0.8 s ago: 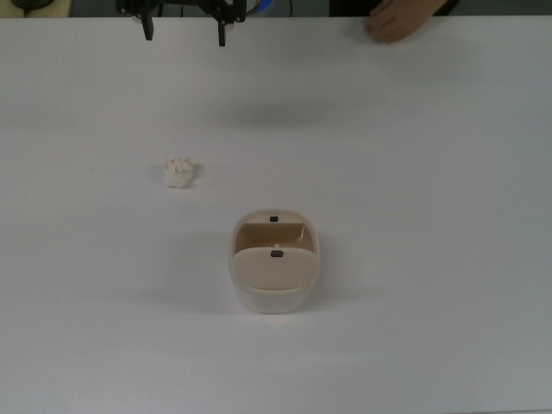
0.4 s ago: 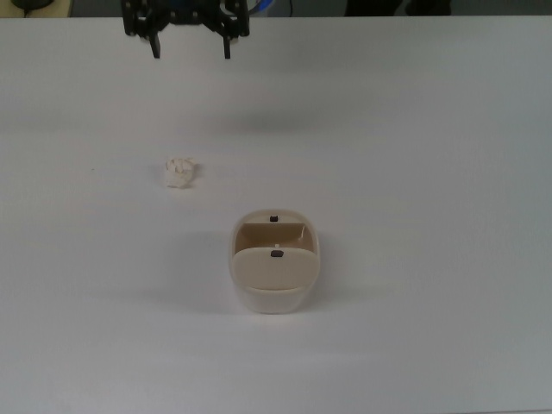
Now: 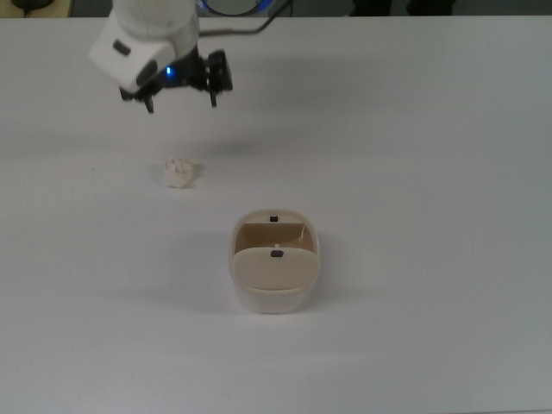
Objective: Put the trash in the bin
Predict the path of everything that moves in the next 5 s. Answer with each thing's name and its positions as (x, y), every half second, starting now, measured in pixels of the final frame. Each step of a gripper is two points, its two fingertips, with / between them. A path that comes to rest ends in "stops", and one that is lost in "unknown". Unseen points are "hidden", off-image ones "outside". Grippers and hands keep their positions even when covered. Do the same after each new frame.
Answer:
crumpled white paper ball: (179, 173) (179, 173) (179, 173) (174, 171) (225, 202) hidden hidden hidden hidden hidden hidden
gripper: (152, 103)/(209, 100) (156, 157)/(206, 154) (160, 168)/(196, 166) (159, 167)/(184, 166) (192, 193)/(222, 190) (235, 240)/(275, 235) (212, 187)/(271, 183) (177, 91)/(239, 93) (166, 54)/(230, 58) stops

